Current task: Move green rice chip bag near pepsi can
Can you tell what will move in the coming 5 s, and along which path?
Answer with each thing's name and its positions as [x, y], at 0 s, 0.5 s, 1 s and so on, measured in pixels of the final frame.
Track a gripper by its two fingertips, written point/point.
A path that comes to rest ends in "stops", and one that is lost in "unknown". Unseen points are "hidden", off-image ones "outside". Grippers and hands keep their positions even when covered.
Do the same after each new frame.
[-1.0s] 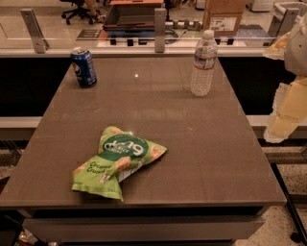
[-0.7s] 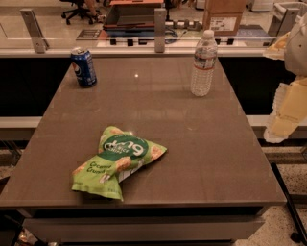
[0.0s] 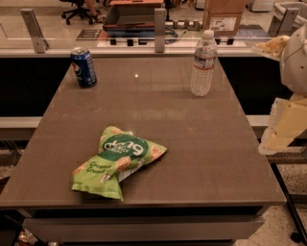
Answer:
robot gripper: [252, 49]/[260, 152] [229, 52]/[239, 152] [212, 53]/[227, 149] [195, 62]/[212, 153] [178, 70]/[197, 156] [159, 76]/[181, 158] [130, 73]/[165, 152] [101, 77]/[152, 153] [73, 101]/[138, 174] [68, 135]/[130, 211] [67, 155]/[122, 233]

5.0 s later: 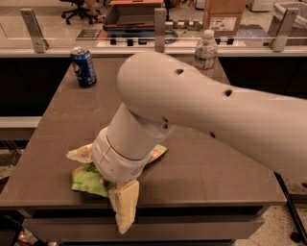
green rice chip bag: [117, 162] [117, 162] [116, 161] [113, 161] [113, 160] [114, 150] [118, 124] [122, 98] [123, 85] [120, 80] [119, 80]
robot gripper: [67, 155]/[122, 233] [71, 163]/[114, 228] [74, 172]/[104, 219] [78, 183]/[95, 207] [78, 183]/[94, 207] [80, 174]/[97, 197] [87, 147]/[105, 168] [93, 121]/[112, 139] [98, 104]/[117, 119] [99, 96]/[115, 109] [99, 94]/[114, 106]

